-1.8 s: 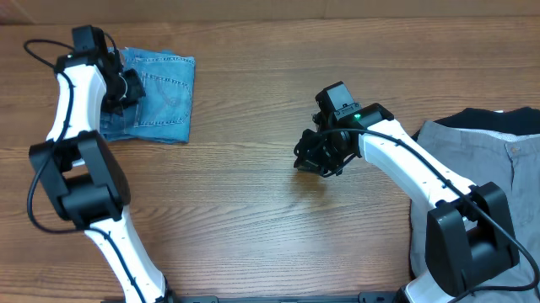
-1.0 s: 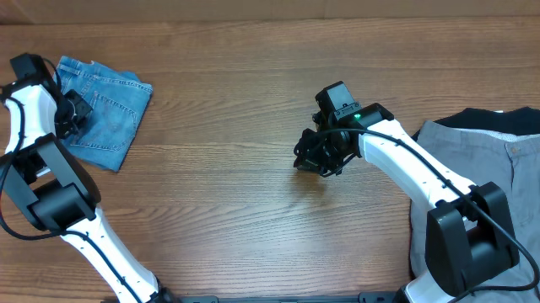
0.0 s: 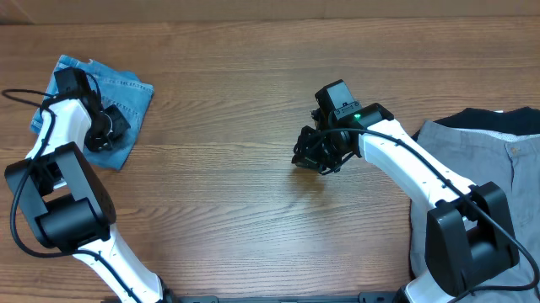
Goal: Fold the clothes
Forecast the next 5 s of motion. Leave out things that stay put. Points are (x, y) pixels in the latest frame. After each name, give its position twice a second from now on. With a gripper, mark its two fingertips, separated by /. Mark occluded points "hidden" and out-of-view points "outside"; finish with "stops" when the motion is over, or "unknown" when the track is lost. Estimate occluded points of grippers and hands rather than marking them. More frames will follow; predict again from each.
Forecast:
folded blue jeans: (92, 110) (95, 109) (98, 108) (100, 108) (100, 108) (100, 108) (100, 108) (100, 108) (100, 106) (98, 101) (99, 100)
robot's left gripper: (119, 138)/(119, 138) (130, 110)/(130, 110) (130, 130)/(140, 122) (108, 129)/(110, 127) (109, 113)/(109, 113) (107, 109)/(107, 109) (106, 97)/(106, 97) (105, 99)/(111, 95) (114, 133)/(114, 133) (119, 122)/(119, 122) (114, 134)/(127, 125)

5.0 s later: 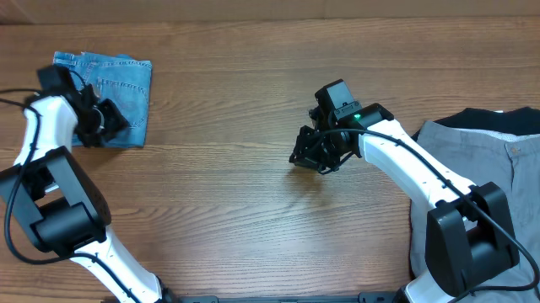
robot's left gripper: (114, 134)/(127, 125) (98, 93)/(126, 88) (99, 142)/(159, 141) (109, 147)/(166, 143) (115, 142)/(170, 137) (117, 141)/(171, 137) (117, 141)/(171, 137) (117, 141)/(171, 137) (117, 141)/(171, 137) (107, 129)/(164, 125) (106, 98)/(169, 109)
robot's right gripper: (291, 161)/(295, 163) (307, 106)/(323, 106) (359, 127)/(407, 111) (367, 170)/(416, 157) (402, 150)/(457, 144) (399, 170)/(446, 171) (383, 172)/(424, 172) stops

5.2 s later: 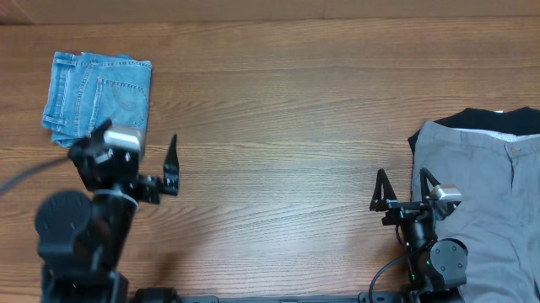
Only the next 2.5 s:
robot's left gripper: (114, 124)/(175, 135) (132, 159)/(186, 167) (144, 170)/(192, 176) (147, 174)/(193, 180) stops

